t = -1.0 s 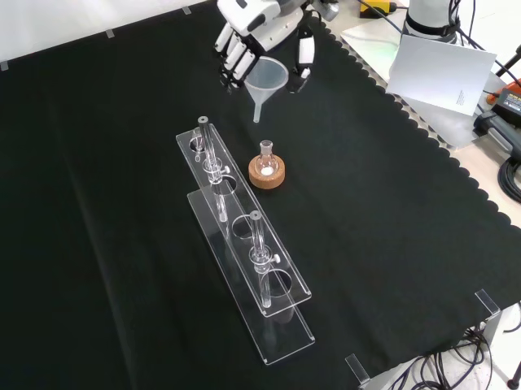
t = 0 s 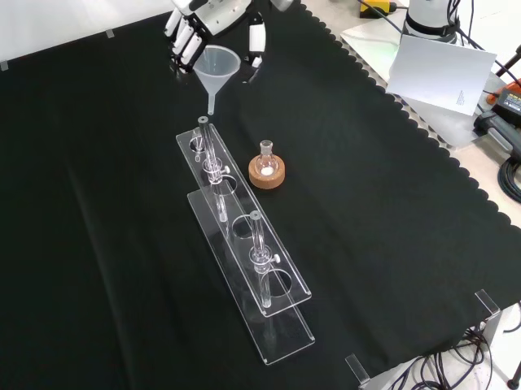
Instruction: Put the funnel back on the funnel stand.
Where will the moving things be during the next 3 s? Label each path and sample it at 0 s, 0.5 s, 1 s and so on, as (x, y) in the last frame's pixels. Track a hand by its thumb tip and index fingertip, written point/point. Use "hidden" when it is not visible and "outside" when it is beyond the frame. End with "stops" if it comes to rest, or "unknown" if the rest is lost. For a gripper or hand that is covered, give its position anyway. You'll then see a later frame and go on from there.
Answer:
translucent plastic funnel: (216, 71) (201, 84) (195, 97) (198, 111) (192, 128) (197, 135) (199, 136)
white five-fingered robot hand: (246, 80)/(185, 79) (232, 94)/(171, 94) (225, 107)/(164, 110) (228, 119)/(166, 121) (217, 127)/(159, 132) (227, 117)/(153, 119) (236, 101)/(159, 97)

